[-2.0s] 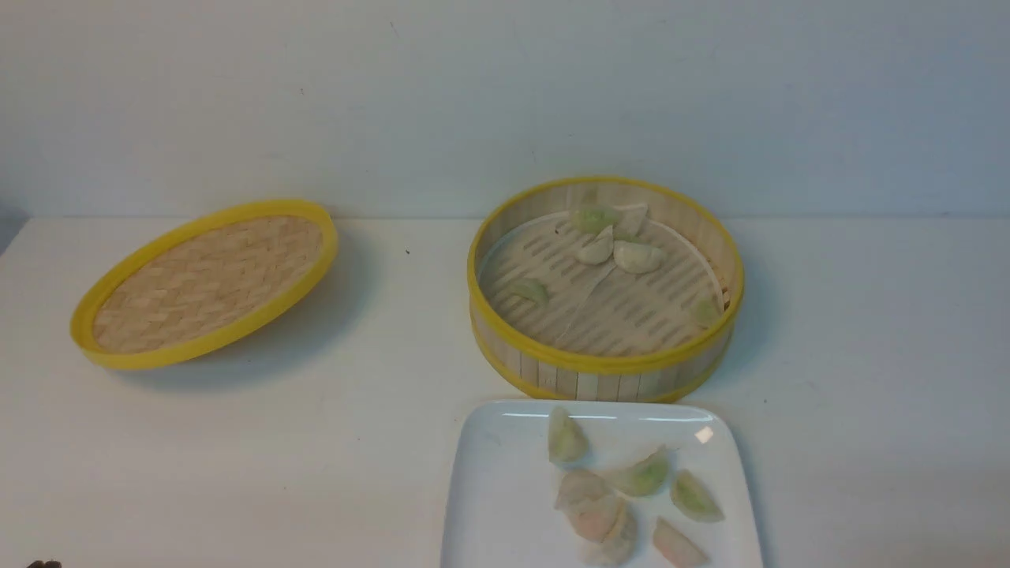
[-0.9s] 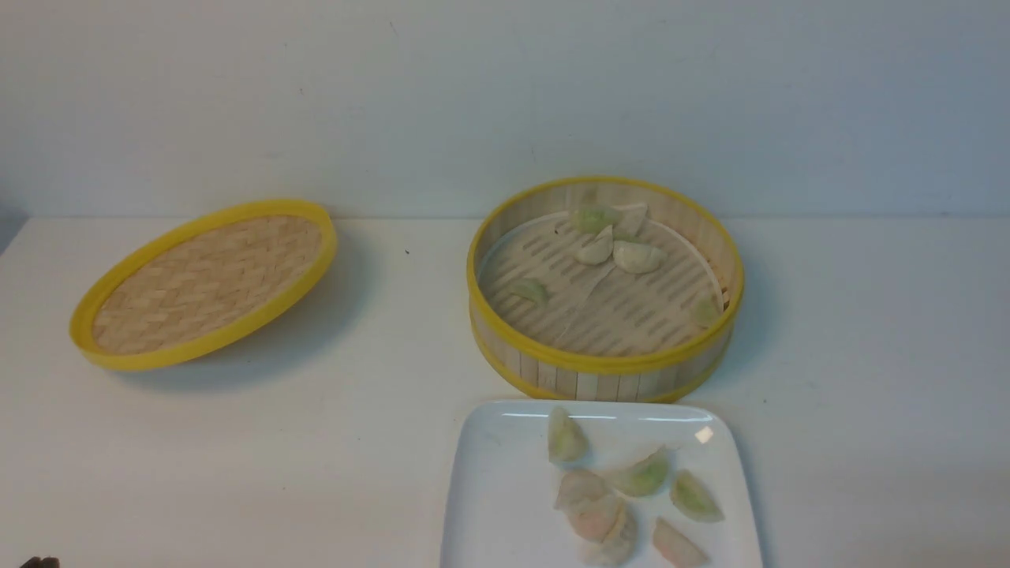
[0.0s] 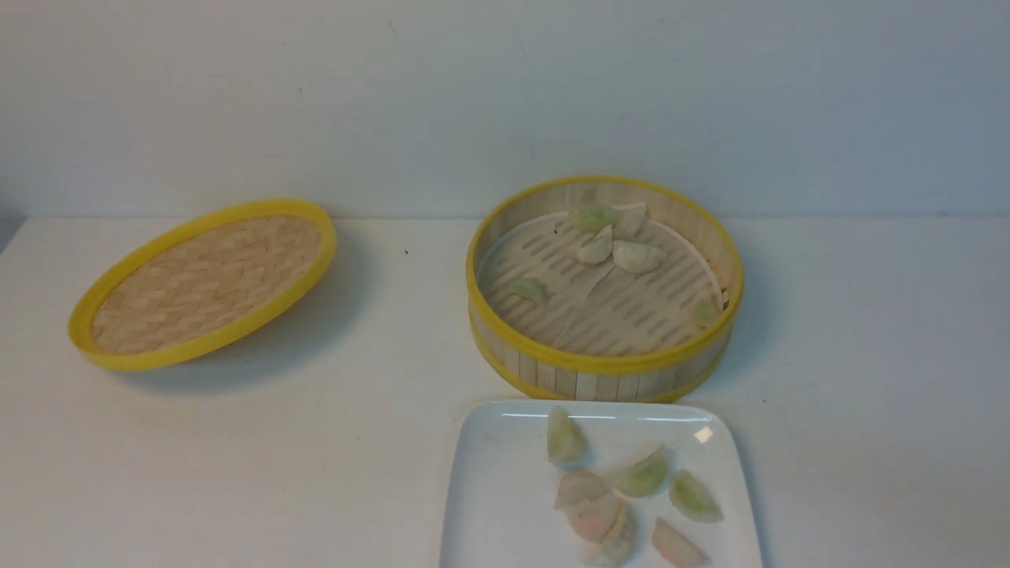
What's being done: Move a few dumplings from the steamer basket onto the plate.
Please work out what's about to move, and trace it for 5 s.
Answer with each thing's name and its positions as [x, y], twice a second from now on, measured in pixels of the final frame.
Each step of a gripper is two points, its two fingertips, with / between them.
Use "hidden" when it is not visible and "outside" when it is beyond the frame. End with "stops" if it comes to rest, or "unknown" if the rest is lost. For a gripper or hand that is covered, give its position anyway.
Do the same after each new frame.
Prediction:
pale green dumpling: [526, 293] [526, 293] [526, 293] [526, 293] hidden hidden hidden hidden [508, 439] [502, 498] [503, 514]
robot's left gripper: outside [45, 156]/[45, 156] [393, 278]/[393, 278] [509, 253]/[511, 255] [516, 261]/[554, 291] [519, 272]/[557, 303] [524, 285]/[545, 302] [509, 239]/[534, 256] [520, 441]/[543, 466] [515, 478]/[536, 503] [506, 391]/[524, 409]
robot's right gripper: outside outside [984, 409]/[984, 409] [978, 397]/[978, 397] [975, 398]/[975, 398] [972, 408]/[972, 408] [969, 422]/[969, 422] [964, 419]/[964, 419] [957, 436]/[957, 436] [956, 442]/[956, 442] [952, 384]/[952, 384]

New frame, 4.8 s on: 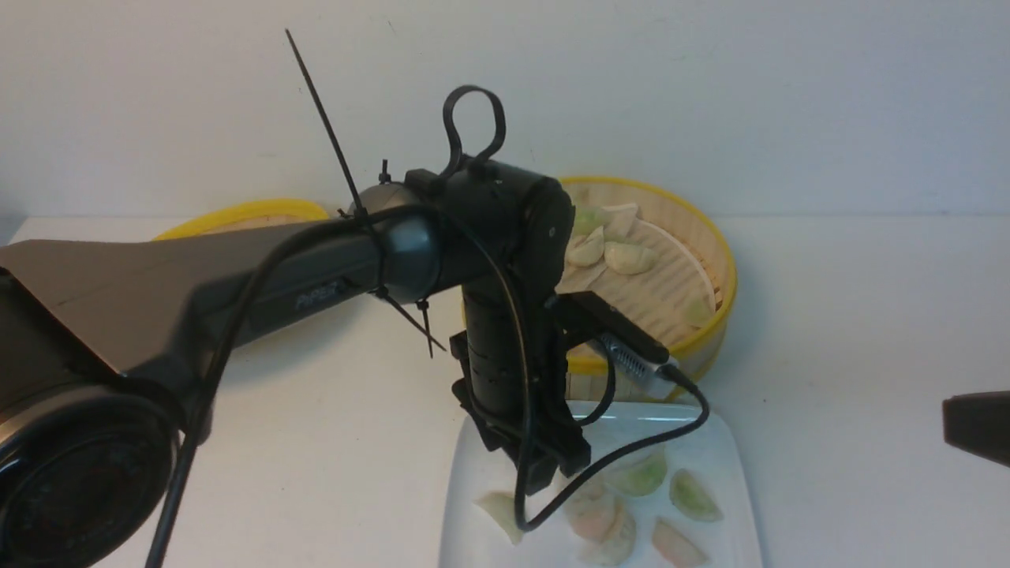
pale green dumpling: [699, 311] [699, 311] [699, 311] [699, 311] [697, 312] [691, 300] [669, 285] [642, 289] [645, 294] [658, 209] [707, 381]
robot's left gripper: [503, 451]/[534, 487] [486, 321]/[486, 321] [328, 512]/[328, 512] outside outside outside outside outside outside outside outside
robot's right gripper: [958, 426]/[958, 426] [935, 209]/[935, 209] [702, 252]/[705, 250] [665, 295]/[699, 273] [671, 304]/[708, 283] [657, 319]/[684, 308] [644, 201]/[644, 201] [647, 191]/[652, 190] [626, 302]/[668, 288] [632, 209]/[649, 205] [709, 406]/[728, 400]

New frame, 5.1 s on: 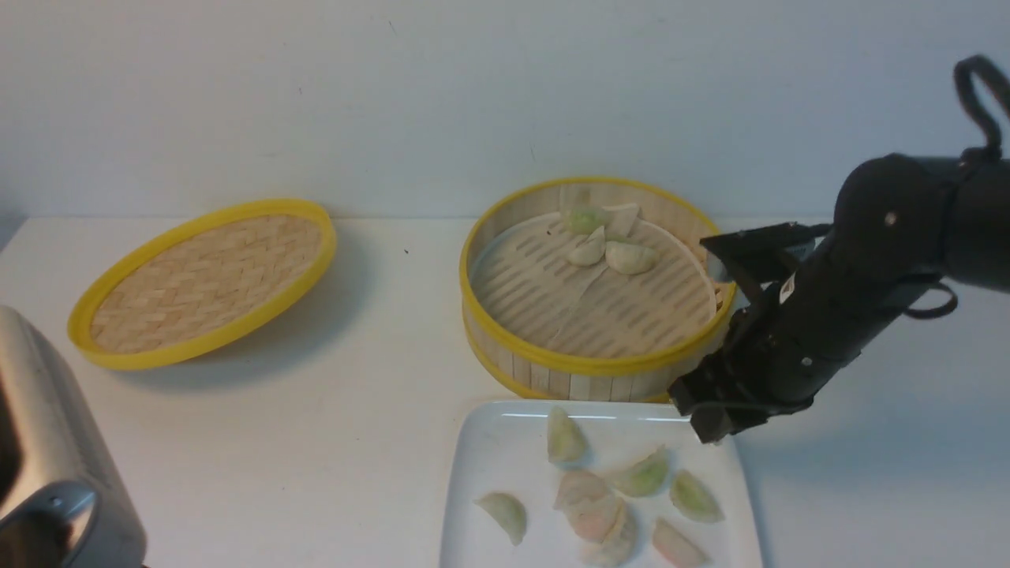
pale green dumpling: [718, 429] [688, 458] stops
robot's left gripper: outside outside [276, 496]/[276, 497] [369, 288]/[369, 288] [381, 284]/[381, 284] [144, 269]/[144, 269] [135, 279]/[135, 279] [61, 400]/[61, 400] outside stops
robot's right gripper: [706, 425]/[724, 420] [682, 458]/[728, 445] [844, 234]/[850, 232] outside outside outside outside outside outside stops

